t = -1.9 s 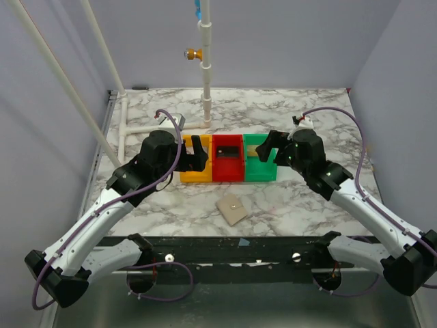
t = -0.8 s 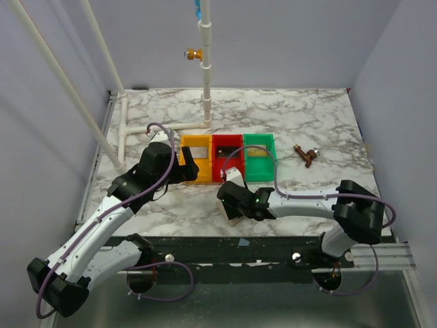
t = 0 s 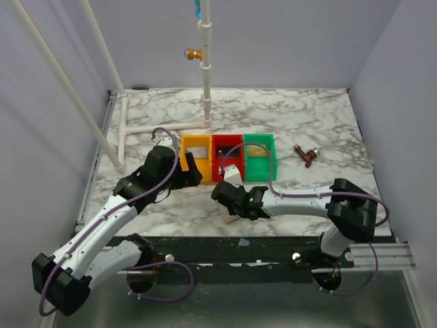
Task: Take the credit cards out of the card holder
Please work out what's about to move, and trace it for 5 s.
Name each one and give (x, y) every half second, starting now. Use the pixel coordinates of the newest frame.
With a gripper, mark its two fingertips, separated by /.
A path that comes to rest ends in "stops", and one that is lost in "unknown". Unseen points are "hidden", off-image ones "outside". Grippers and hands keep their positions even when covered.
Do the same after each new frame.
beige card holder: (229, 208) (225, 209) (227, 205) (227, 205) (227, 206) (231, 206) (236, 207) (236, 206) (237, 206) (236, 206) (236, 191)
robot's left gripper: (178, 178)/(201, 175) (193, 194)/(211, 190) (198, 196)/(214, 192) (205, 198)/(215, 196) (209, 200)/(211, 200) (208, 196)/(213, 195) (211, 199)/(217, 198) (236, 200)/(241, 200) (243, 195)/(249, 195) (229, 198)/(237, 198) (205, 195)/(213, 194)
robot's right gripper: (232, 203)/(232, 203) (234, 199)/(234, 199) (233, 193)/(233, 193) (232, 193)/(232, 193) (235, 190)/(235, 190) (242, 191)/(242, 191) (254, 202)/(265, 202) (238, 196)/(257, 196) (248, 205)/(258, 205) (245, 207)/(256, 207) (241, 202)/(241, 202)

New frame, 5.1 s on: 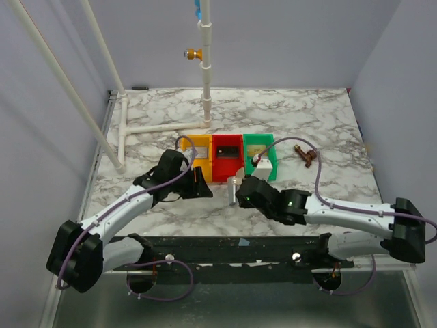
beige card holder: (236, 188) (229, 153) (224, 151) (225, 167) (225, 184) (225, 202) (227, 202) (227, 202) (227, 205) (226, 205) (223, 206)
robot's left gripper: (205, 195)/(212, 194) (213, 175)/(217, 172) (218, 168)/(220, 164) (212, 174)/(216, 173) (215, 204)/(221, 203) (217, 204)/(221, 203) (218, 200)/(220, 200) (217, 198)/(217, 198) (215, 199)/(215, 199) (214, 200)/(214, 200) (211, 202)/(211, 202)
robot's right gripper: (237, 193)/(237, 193) (231, 153)/(231, 153) (222, 153)/(222, 153) (231, 183)/(231, 183) (228, 208)/(228, 208) (225, 210)/(225, 210) (225, 210)/(225, 210) (223, 207)/(236, 208) (230, 199)/(245, 200) (226, 201)/(232, 200) (220, 207)/(233, 207)

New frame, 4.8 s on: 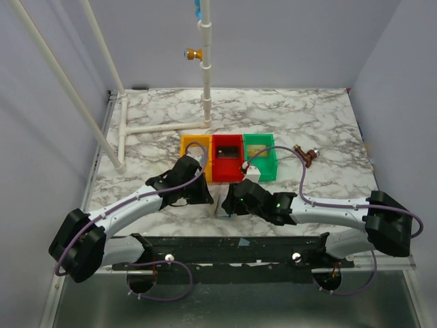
beige card holder: (225, 205) (221, 208) (218, 210) (217, 211) (218, 212) (218, 213) stops
robot's left gripper: (212, 201)/(212, 201) (206, 202)/(206, 202) (202, 207)/(202, 207) (200, 212)/(200, 212) (201, 212)/(201, 212) (202, 211)/(202, 211) (189, 212)/(202, 208) (185, 201)/(193, 198) (203, 199)/(206, 196) (202, 200)/(206, 197) (210, 199)/(214, 196)
robot's right gripper: (223, 205)/(233, 204) (217, 209)/(232, 209) (217, 209)/(233, 209) (220, 211)/(236, 212) (219, 213)/(236, 214) (213, 210)/(229, 210) (200, 206)/(217, 206) (194, 207)/(210, 207) (198, 203)/(214, 206) (203, 203)/(217, 206) (211, 201)/(224, 204)

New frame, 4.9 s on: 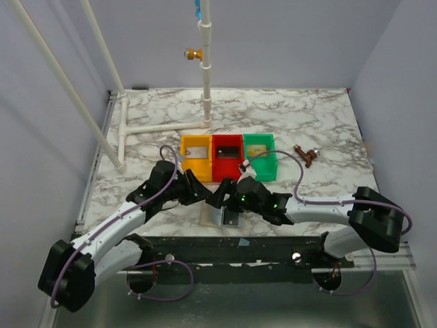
robot's left gripper: (207, 197)/(212, 194) (218, 206)/(222, 204) (221, 211)/(225, 209) (225, 210)/(230, 209) (225, 211)/(230, 209) stops
robot's right gripper: (207, 200)/(221, 203) (227, 206)/(233, 208) (237, 210)/(240, 211) (239, 212)/(240, 212) (239, 212)/(240, 212) stops

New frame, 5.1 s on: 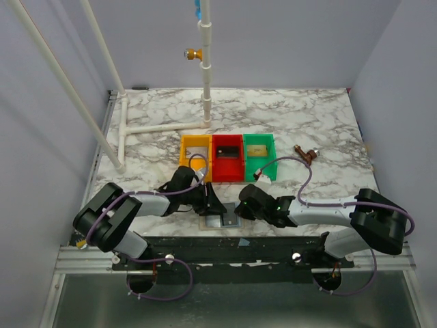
robot's right gripper: (236, 211)/(236, 211) (236, 211)/(236, 211) (236, 211)/(236, 211) (238, 211)/(238, 211) (234, 211)/(235, 211) (232, 211)/(234, 211) (232, 211)/(233, 211) (232, 211)/(233, 211) (231, 211)/(234, 211) (230, 211)/(234, 211) (225, 208)/(237, 207)

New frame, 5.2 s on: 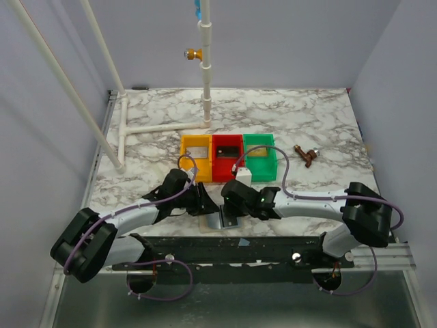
robot's right gripper: (224, 210)/(236, 208) (220, 214)/(234, 211) (220, 215)/(235, 213) (218, 212)/(234, 211) (218, 214)/(233, 213) (221, 213)/(231, 213) (226, 213)/(230, 214) (227, 214)/(229, 214) (230, 213)/(230, 213) (228, 212)/(235, 213) (233, 212)/(242, 212)

